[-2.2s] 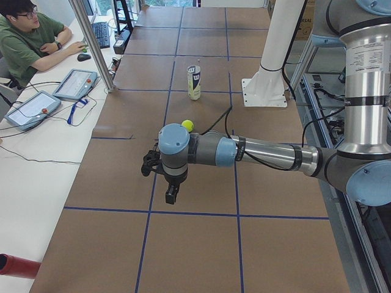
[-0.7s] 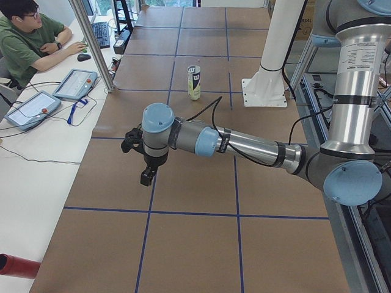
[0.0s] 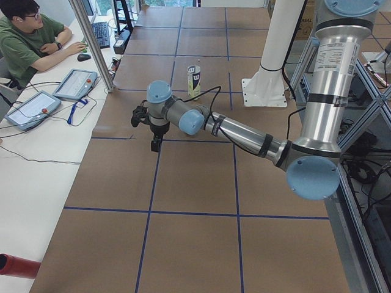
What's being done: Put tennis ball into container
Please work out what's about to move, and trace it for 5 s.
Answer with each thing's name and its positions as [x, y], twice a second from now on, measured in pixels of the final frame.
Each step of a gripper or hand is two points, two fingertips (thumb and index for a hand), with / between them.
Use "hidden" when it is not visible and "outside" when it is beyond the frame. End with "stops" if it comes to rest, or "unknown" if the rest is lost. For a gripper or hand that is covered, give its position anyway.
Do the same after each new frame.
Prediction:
yellow tennis ball: hidden hidden [188, 126] [188, 126] [188, 126] [187, 114] [186, 99] [186, 86] [188, 76] [190, 67] [192, 66]
human hand (with wristwatch) on the left: [44, 45]/[40, 49] [44, 45]/[40, 49] [44, 45]/[39, 50] [43, 45]/[39, 50] [43, 46]/[38, 51] outside outside outside outside outside [44, 54]/[47, 58]
human hand (bare wrist) on the right: [82, 43]/[87, 45] [82, 43]/[87, 45] [81, 42]/[86, 44] [80, 42]/[84, 43] [78, 41]/[82, 42] [57, 53]/[61, 56] [34, 67]/[37, 71] [15, 78]/[18, 83] [20, 74]/[24, 78] [26, 70]/[30, 74] [30, 67]/[33, 71]
robot's left gripper: [157, 150]/[163, 134] [169, 128]/[171, 114] [178, 126]/[179, 114] [182, 129]/[183, 117] [186, 132]/[187, 120] [187, 129]/[187, 121] [188, 117]/[188, 108] [187, 91]/[185, 82] [190, 71]/[187, 63] [193, 67]/[189, 60] [194, 67]/[190, 60]

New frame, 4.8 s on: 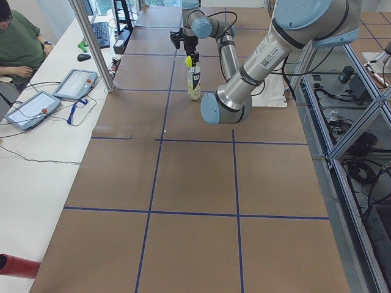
yellow tennis ball: [191, 62] [193, 71] stops
human hand (with wristwatch) on the left: [46, 52]/[49, 56] [41, 57]/[44, 62] stops
robot's left gripper: [194, 67]/[190, 61] [195, 67]/[189, 59] [196, 69]/[191, 59] [187, 82]/[186, 71] [166, 109]/[171, 97] [152, 161]/[162, 146] [168, 206]/[175, 185] [181, 209]/[185, 187] stops

